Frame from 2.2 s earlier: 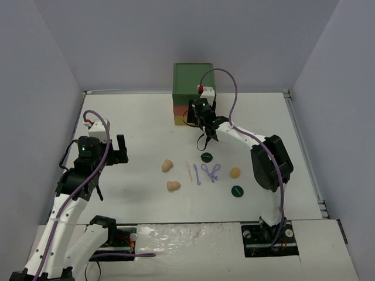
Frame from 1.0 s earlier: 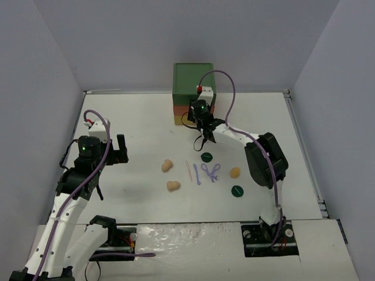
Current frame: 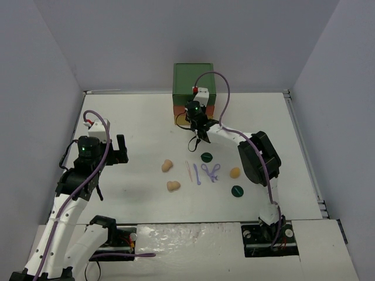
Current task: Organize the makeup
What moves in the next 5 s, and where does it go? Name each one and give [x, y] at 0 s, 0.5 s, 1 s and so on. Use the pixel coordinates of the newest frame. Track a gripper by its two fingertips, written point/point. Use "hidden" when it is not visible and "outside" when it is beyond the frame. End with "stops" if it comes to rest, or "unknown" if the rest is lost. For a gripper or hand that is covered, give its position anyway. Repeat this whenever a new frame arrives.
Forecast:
red drawer: [194, 110] [194, 111] [194, 115] [194, 119] stops
beige makeup sponge: [173, 186] [173, 186] [173, 186] [173, 186] [173, 186] [173, 186] [172, 187] hidden hidden [206, 127] [206, 127]
robot's right gripper: [191, 111]/[196, 112] [192, 112]/[195, 113] [192, 123]/[196, 124] [193, 131]/[197, 132] [183, 134]/[200, 134] [163, 187]/[175, 175] [170, 186]/[171, 185] [188, 113]/[191, 112] [183, 115]/[195, 109] [169, 125]/[185, 113] [160, 168]/[170, 151]

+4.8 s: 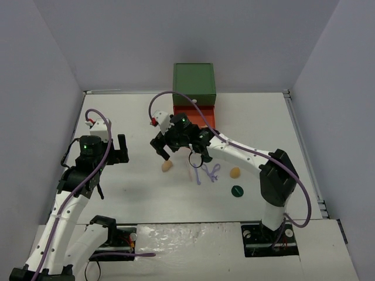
beige makeup sponge: [167, 166] [168, 167] hidden hidden hidden [196, 121] [195, 123] stops
orange makeup sponge: [235, 173] [235, 173] [235, 173] [235, 173] [235, 173] [235, 173] [235, 173] [228, 159] [218, 138] [208, 124] [199, 111]
robot's left gripper: [102, 149]/[126, 149] [102, 149]/[126, 149] [102, 149]/[126, 149] [103, 149]/[127, 149] [118, 136]/[141, 139] [138, 133]/[159, 139] [126, 136]/[149, 142] [124, 136]/[148, 141] [122, 136]/[145, 142] stops
robot's right gripper: [158, 153]/[170, 135] [163, 175]/[172, 159] [167, 166]/[168, 164] [186, 117]/[189, 116] [187, 117]/[205, 111] [212, 128]/[233, 127] [225, 165]/[244, 168] [235, 169]/[236, 170] [205, 119]/[207, 119] [187, 116]/[205, 114] [218, 147]/[237, 148]

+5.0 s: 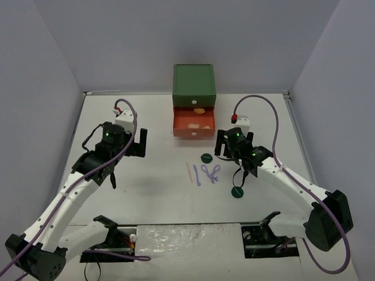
dark green round puff: [237, 191] [237, 191] [236, 191] [228, 175] [209, 143] [190, 113] stops
dark green round puff: [206, 157] [206, 157] [206, 157] [206, 157] [206, 157] [206, 157] [206, 157] [206, 157] [206, 159] [204, 157] [189, 110]
robot's right gripper: [218, 147]/[237, 148] [226, 176]/[243, 180] [230, 186]/[241, 189] [233, 185]/[234, 185] [203, 115]/[205, 115] [184, 112]/[201, 109] [200, 139]/[217, 134] [202, 156]/[216, 152] [201, 158]/[211, 155] [204, 154]/[206, 153] [191, 105]/[195, 103]

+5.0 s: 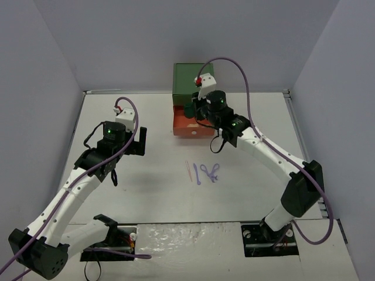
red drawer: [194, 121] [194, 121] [194, 121] [194, 120] [194, 116] [194, 111] stops
dark green round puff: [189, 109] [184, 118] [180, 126] [180, 124] [180, 119] hidden hidden hidden hidden hidden hidden
robot's right gripper: [192, 106]/[195, 105] [188, 121]/[202, 115] [193, 140]/[203, 138] [189, 139]/[198, 137] [189, 122]/[199, 121] [189, 117]/[205, 114] [187, 114]/[205, 112] [192, 124]/[210, 123] [190, 128]/[201, 131] [190, 125]/[197, 129] [192, 120]/[198, 125]

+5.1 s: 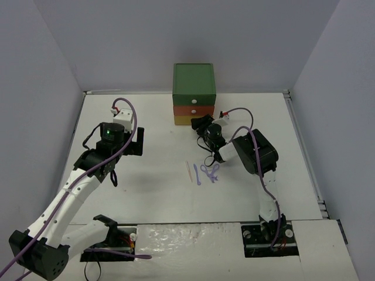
yellow drawer: [193, 120] [193, 120] [193, 120] [195, 125] [196, 130] stops
robot's left gripper: [116, 139]/[140, 142] [116, 139]/[140, 142] [117, 139]/[140, 143] [117, 139]/[140, 143] [117, 139]/[140, 143] [117, 139]/[140, 143] [132, 145]/[154, 145] [170, 160]/[187, 160] [182, 164]/[189, 164] [183, 165]/[185, 166] [192, 123]/[193, 123]
robot's right gripper: [192, 120]/[198, 124] [190, 120]/[195, 123] [191, 120]/[194, 122] [193, 126]/[195, 127] [196, 138]/[198, 140] [193, 135]/[201, 140] [200, 133]/[217, 137] [221, 140]/[242, 142] [228, 148]/[250, 150] [229, 150]/[251, 152] [231, 149]/[254, 150]

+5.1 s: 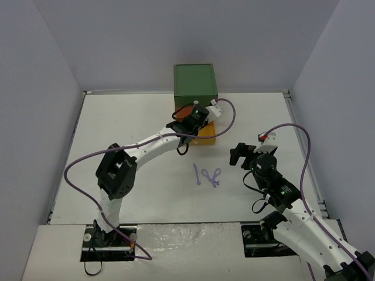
thin purple makeup tool: [197, 174] [197, 174] [197, 174] [197, 174] [196, 174] [193, 174] hidden hidden hidden [182, 133] [182, 133]
robot's left gripper: [193, 120]/[195, 122] [186, 114]/[198, 126] [178, 147]/[196, 149] [186, 173]/[201, 174] [192, 177]/[200, 178] [192, 177]/[194, 178] [188, 154]/[190, 155] [187, 123]/[190, 127] [183, 122]/[197, 134] [162, 151]/[182, 156] [126, 143]/[149, 144]
robot's right gripper: [231, 149]/[253, 151] [233, 152]/[255, 153] [233, 151]/[255, 153] [233, 152]/[255, 153] [233, 152]/[255, 153] [233, 152]/[255, 153] [233, 152]/[255, 153] [232, 153]/[254, 154] [234, 155]/[255, 156] [217, 167]/[237, 166] [202, 181]/[219, 178]

